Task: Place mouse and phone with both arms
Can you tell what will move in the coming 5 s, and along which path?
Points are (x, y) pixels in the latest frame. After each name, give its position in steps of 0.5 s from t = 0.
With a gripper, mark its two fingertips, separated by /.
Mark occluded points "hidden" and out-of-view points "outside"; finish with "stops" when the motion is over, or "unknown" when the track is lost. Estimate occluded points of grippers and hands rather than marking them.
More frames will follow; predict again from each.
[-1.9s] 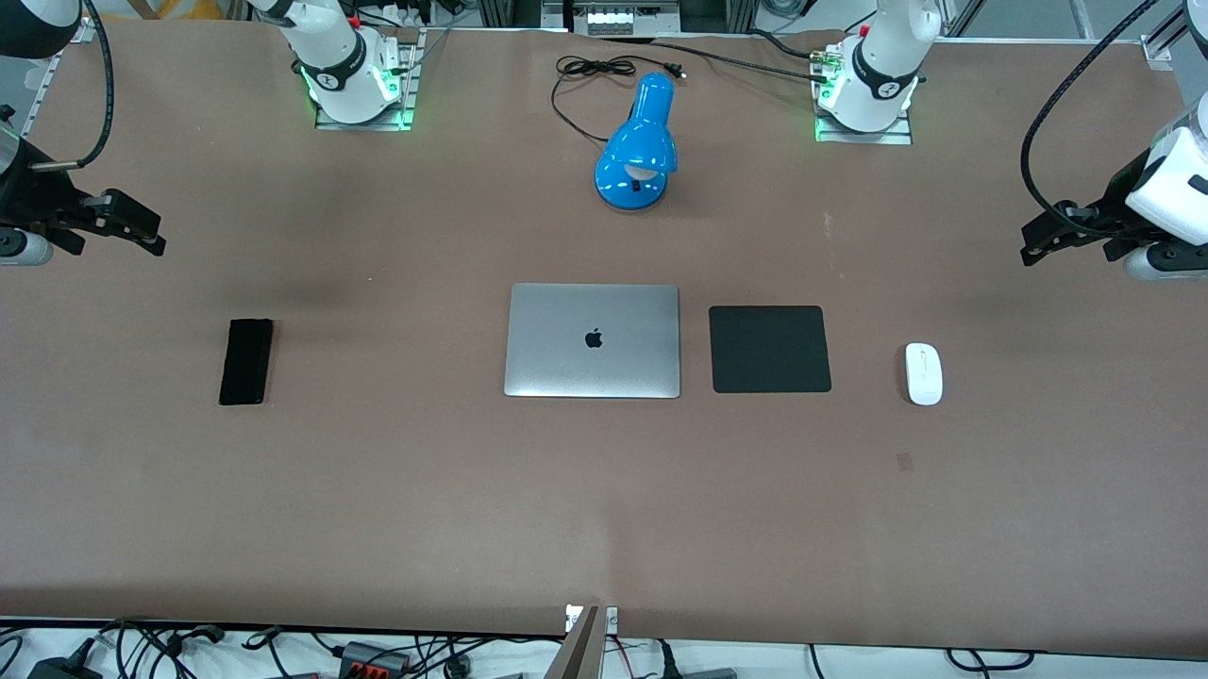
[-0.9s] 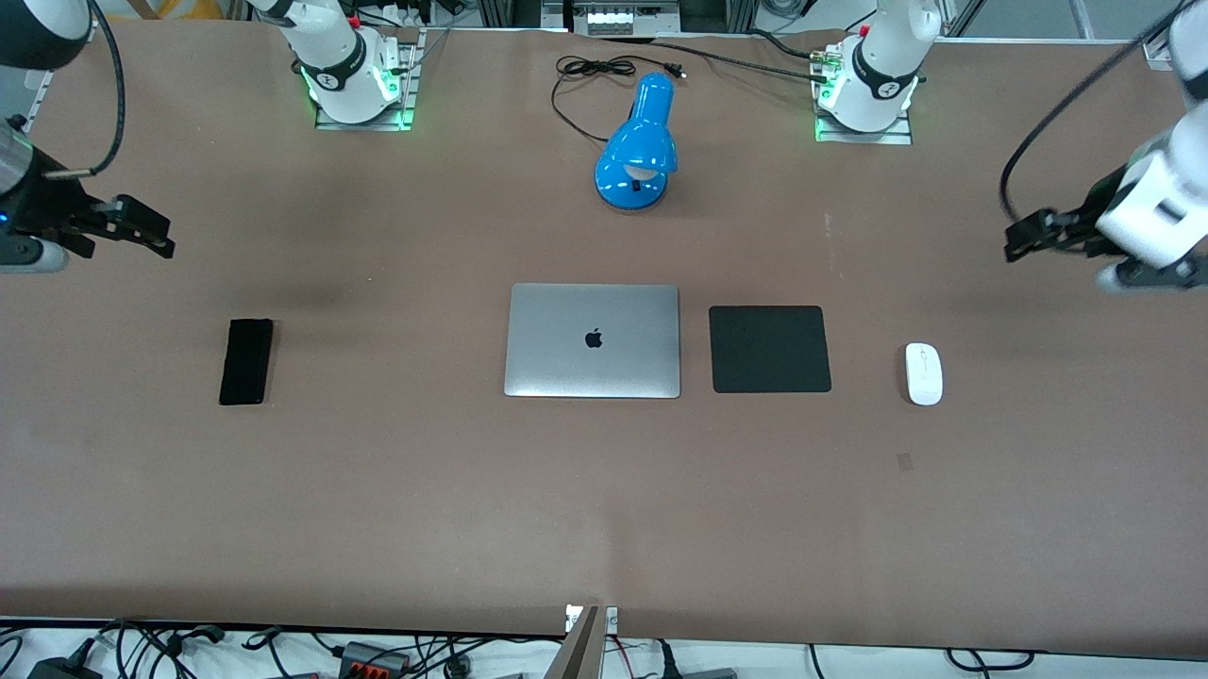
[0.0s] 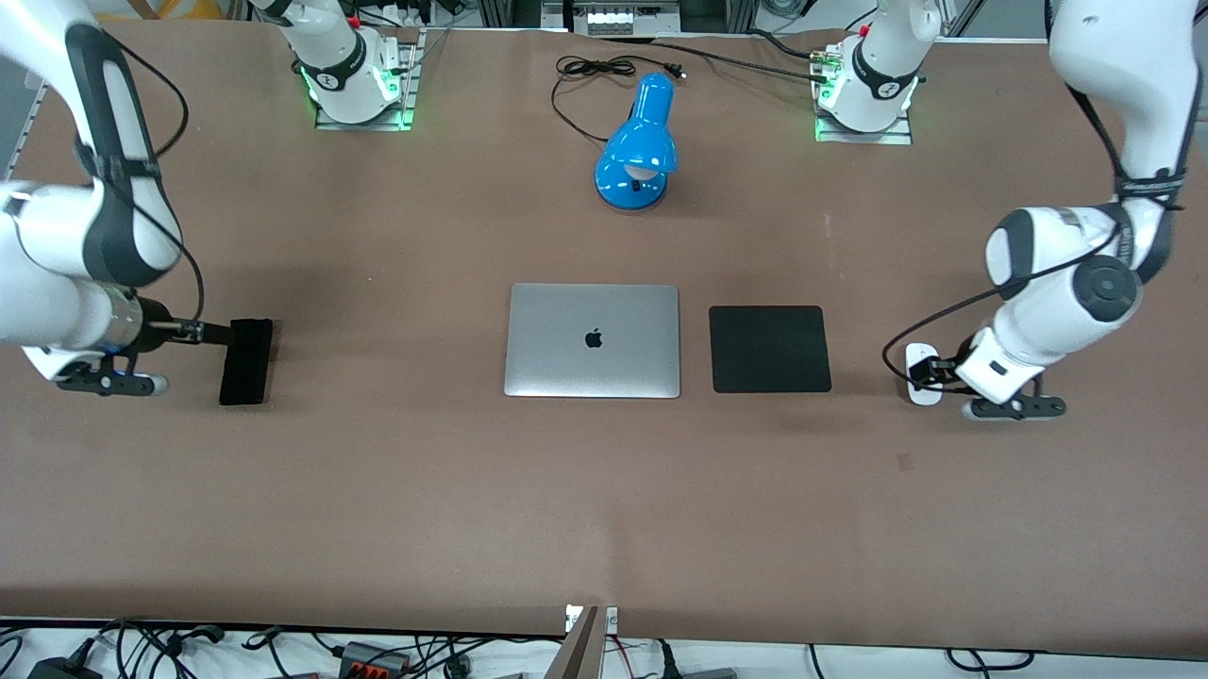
black smartphone: (245, 360) (245, 360) (245, 360) (245, 360) (245, 360) (245, 360) (245, 360) (262, 361) (308, 358) (371, 350) (434, 343)
white computer mouse: (923, 373) (923, 373) (923, 373) (929, 372) (912, 366) (826, 363) (791, 365) stops
robot's left gripper: (918, 385)/(972, 384) (910, 380)/(961, 381) (901, 382)/(948, 382) (913, 388)/(945, 388) (910, 373)/(946, 376) (803, 378)/(838, 379) (773, 374)/(804, 373) (764, 373)/(806, 371) (787, 372)/(840, 369) (889, 370)/(954, 376) (959, 316)/(1035, 324)
robot's right gripper: (173, 332)/(227, 337) (201, 348)/(250, 355) (208, 352)/(255, 360) (215, 355)/(262, 362) (218, 356)/(264, 363) (223, 355)/(268, 362) (226, 357)/(264, 362) (223, 358)/(263, 361) (310, 357)/(353, 355) (398, 341)/(439, 343) (434, 333)/(473, 339)

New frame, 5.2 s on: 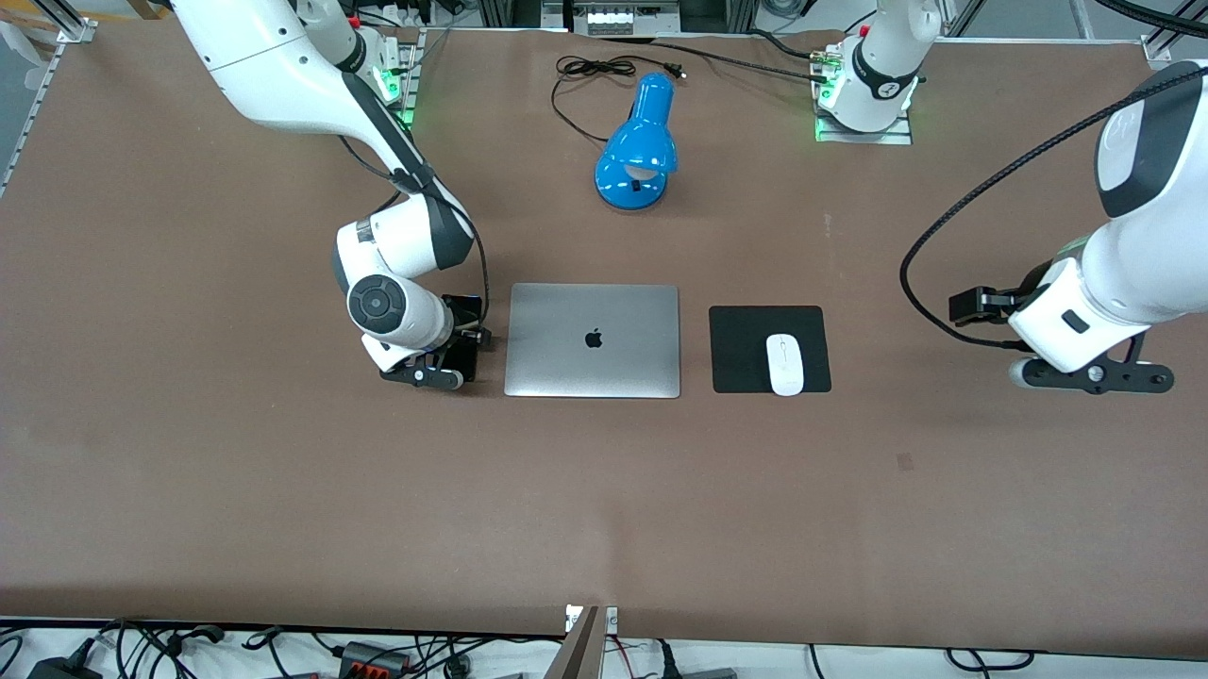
robot's left gripper: (961, 318)/(1038, 321) (1006, 299)/(1077, 297) (1006, 271)/(1077, 271) (1003, 263)/(1073, 263) (1003, 270)/(1075, 271) (1002, 270)/(1075, 270) (1003, 258)/(1075, 258) stops
robot's right gripper: (435, 334)/(474, 339) (445, 333)/(484, 338) (445, 335)/(484, 338) (425, 344)/(476, 348) (315, 357)/(381, 358) (142, 348)/(216, 352) (49, 334)/(126, 336) (60, 305)/(136, 306) (81, 257)/(154, 257) (79, 254)/(152, 255) (69, 241)/(144, 242)

